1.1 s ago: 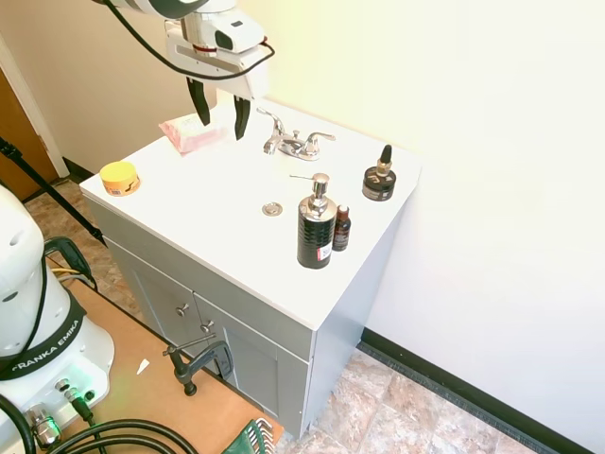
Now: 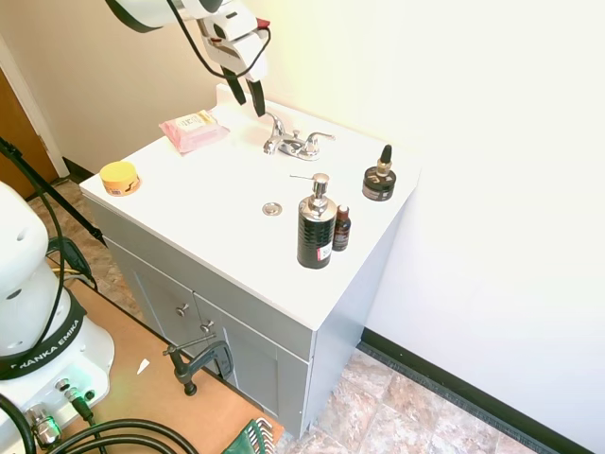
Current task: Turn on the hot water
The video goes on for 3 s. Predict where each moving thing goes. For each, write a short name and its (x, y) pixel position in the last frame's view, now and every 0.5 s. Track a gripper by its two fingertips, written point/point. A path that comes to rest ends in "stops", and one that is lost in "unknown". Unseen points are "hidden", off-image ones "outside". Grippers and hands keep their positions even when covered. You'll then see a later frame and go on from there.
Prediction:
robot gripper: (243, 104)/(261, 115) (245, 100)/(262, 112) (261, 98)/(278, 109) (265, 108)/(281, 119) (265, 117)/(281, 128) (265, 127)/(280, 137) (260, 133)/(276, 143)

